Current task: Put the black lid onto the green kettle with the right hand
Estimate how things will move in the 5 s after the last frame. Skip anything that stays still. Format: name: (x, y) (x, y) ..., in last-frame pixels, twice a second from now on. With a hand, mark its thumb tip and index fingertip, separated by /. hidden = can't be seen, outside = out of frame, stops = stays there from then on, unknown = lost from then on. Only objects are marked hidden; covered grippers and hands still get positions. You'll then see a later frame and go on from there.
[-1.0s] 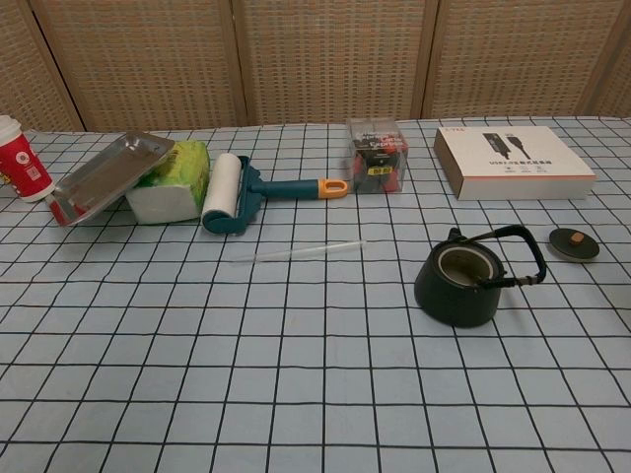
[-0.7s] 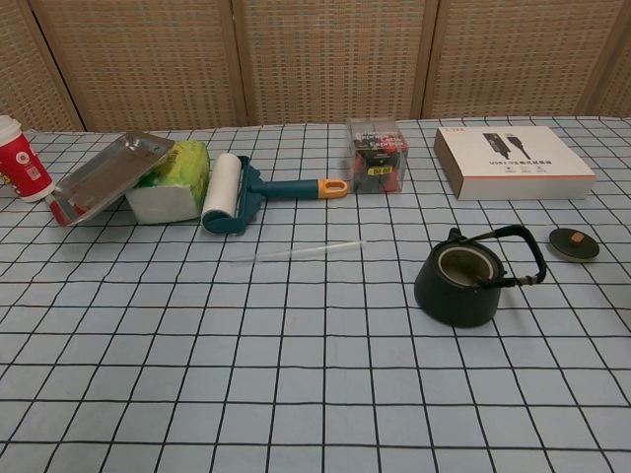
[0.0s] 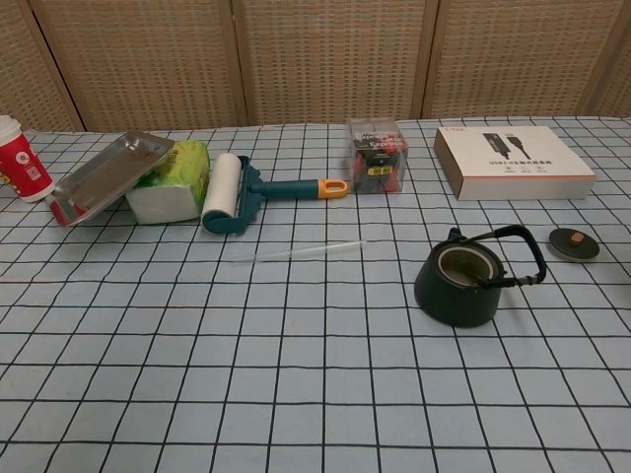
black lid with wooden knob: (574, 245) (574, 245) (574, 245) (574, 245) (574, 245) (574, 245) (570, 243) (564, 215) (547, 176) (498, 159) (461, 199)
right robot hand: outside outside (629, 238)/(597, 182) (602, 249)/(574, 198) (585, 257)/(561, 214) (582, 263)/(558, 226) (578, 261)/(555, 228) (571, 236)/(549, 199) (556, 198)/(530, 159) (508, 183)/(480, 141) (472, 223)/(442, 181)

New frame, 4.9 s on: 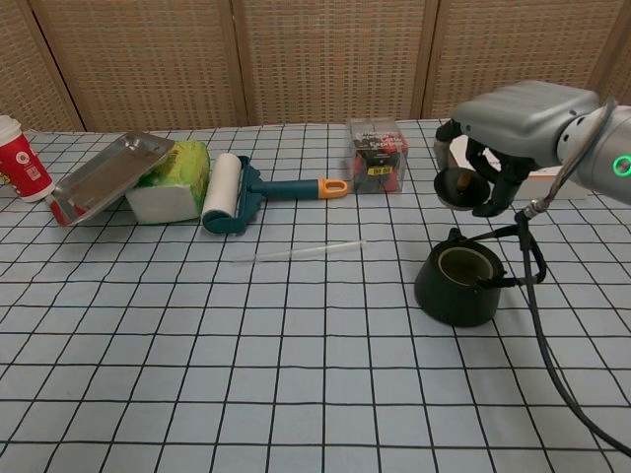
black lid with wooden knob: (461, 188) (460, 226) (462, 247) (465, 251) (465, 253) (468, 261) stops
right robot hand: (473, 212)/(443, 170) (471, 251)/(441, 207) (475, 273)/(443, 229) (478, 277)/(446, 233) (477, 280)/(445, 235) (478, 279)/(438, 226) (482, 275)/(438, 212) (495, 274)/(463, 232) (511, 284)/(486, 250) (511, 299)/(485, 264) (501, 303)/(479, 268)

